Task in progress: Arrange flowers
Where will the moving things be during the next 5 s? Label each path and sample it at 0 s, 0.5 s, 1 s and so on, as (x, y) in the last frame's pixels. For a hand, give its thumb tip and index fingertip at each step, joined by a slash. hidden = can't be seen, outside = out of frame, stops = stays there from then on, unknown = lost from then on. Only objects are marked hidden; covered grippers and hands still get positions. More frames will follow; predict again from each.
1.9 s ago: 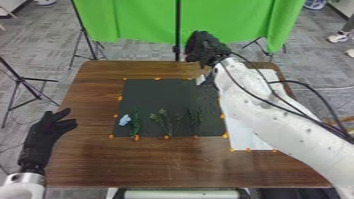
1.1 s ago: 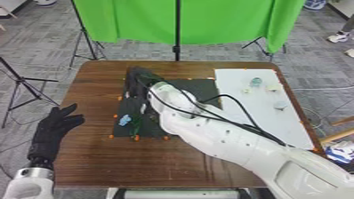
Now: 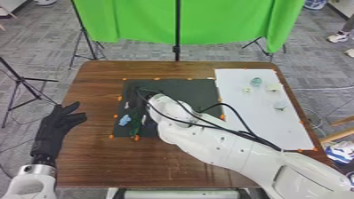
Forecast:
light blue flower: (280, 106) hidden hidden hidden (280, 106) (280, 106) (264, 93) (224, 62) (170, 74) (146, 96) (149, 103)
left robot hand: (59, 106)/(79, 103) (56, 107)/(77, 105) (53, 109)/(74, 107) (50, 111)/(72, 109) (50, 112)/(71, 110) (49, 113)/(71, 110) (49, 113)/(70, 111) (50, 114)/(71, 112) (52, 112)/(73, 110) (55, 109)/(76, 107) (55, 109)/(76, 106)
right robot hand: (131, 107)/(126, 103) (159, 84)/(158, 75) (187, 62)/(189, 48) (222, 52)/(228, 35) (266, 89)/(275, 80) (276, 109)/(284, 103) (262, 97)/(267, 91) (221, 66)/(226, 58) (170, 77)/(170, 69) (147, 99)/(144, 92) (151, 105)/(146, 99)

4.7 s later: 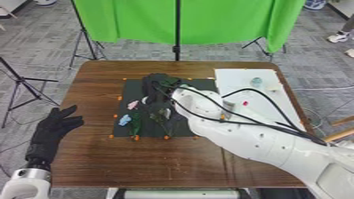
light blue flower: (147, 100) (150, 105) (154, 111) (159, 113) stops
small white flower: (247, 90) (247, 90) (247, 90) (247, 90) (247, 90) hidden (247, 90) (247, 90) (244, 82) (215, 82) (183, 99)
right robot hand: (148, 103)/(144, 96) (153, 107)/(148, 101) (157, 110)/(151, 105) (161, 109)/(154, 104) (169, 94)/(165, 86) (211, 69)/(220, 59) (237, 87)/(245, 78) (244, 90)/(248, 85) (243, 84)/(245, 79) (215, 84)/(217, 78) (184, 100)/(184, 94)

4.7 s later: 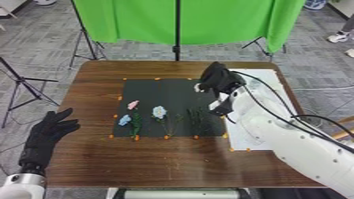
small white flower: (199, 87) (172, 107) (170, 106) (170, 111) (177, 113) (183, 114) stops
large cream flower: (273, 87) (273, 87) (273, 87) (273, 87) (273, 87) (273, 87) (273, 87) (273, 87) (272, 87) (270, 86) (231, 57)
right robot hand: (199, 89)/(201, 82) (174, 107)/(172, 102) (171, 106)/(170, 100) (172, 111)/(170, 105) (176, 100)/(175, 95) (187, 79)/(188, 74) (230, 73)/(238, 67) (266, 80)/(277, 74) (268, 87)/(275, 80) (270, 90)/(273, 83) (234, 60)/(237, 52)

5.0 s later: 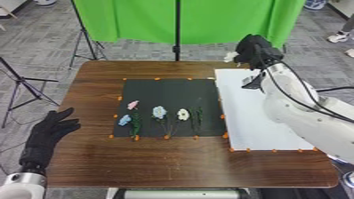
large cream flower: (231, 57) (191, 86) (192, 94) (194, 102) (196, 111) stops
round teal flower: hidden (256, 82) (256, 82) (256, 82) (256, 82) hidden hidden (253, 83) (238, 88) (223, 93) (209, 106)
right robot hand: (234, 60)/(237, 52) (195, 88)/(194, 80) (195, 94)/(195, 86) (196, 99)/(195, 92) (197, 104)/(195, 98) (206, 84)/(208, 75) (229, 85)/(234, 77) (245, 88)/(252, 80) (234, 92)/(237, 85) (223, 97)/(222, 89) (211, 109)/(208, 102)

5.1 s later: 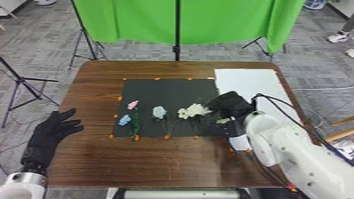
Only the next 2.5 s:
round teal flower: (206, 111) (206, 117) (206, 126) stops
left robot hand: (55, 112)/(76, 110) (55, 112)/(76, 110) (56, 112)/(76, 109) (54, 109)/(75, 107) (54, 103)/(75, 100) (59, 97)/(77, 90)
right robot hand: (208, 114)/(206, 107) (210, 118)/(206, 110) (217, 115)/(213, 104) (235, 85)/(241, 66) (245, 77)/(262, 53) (243, 96)/(260, 77)

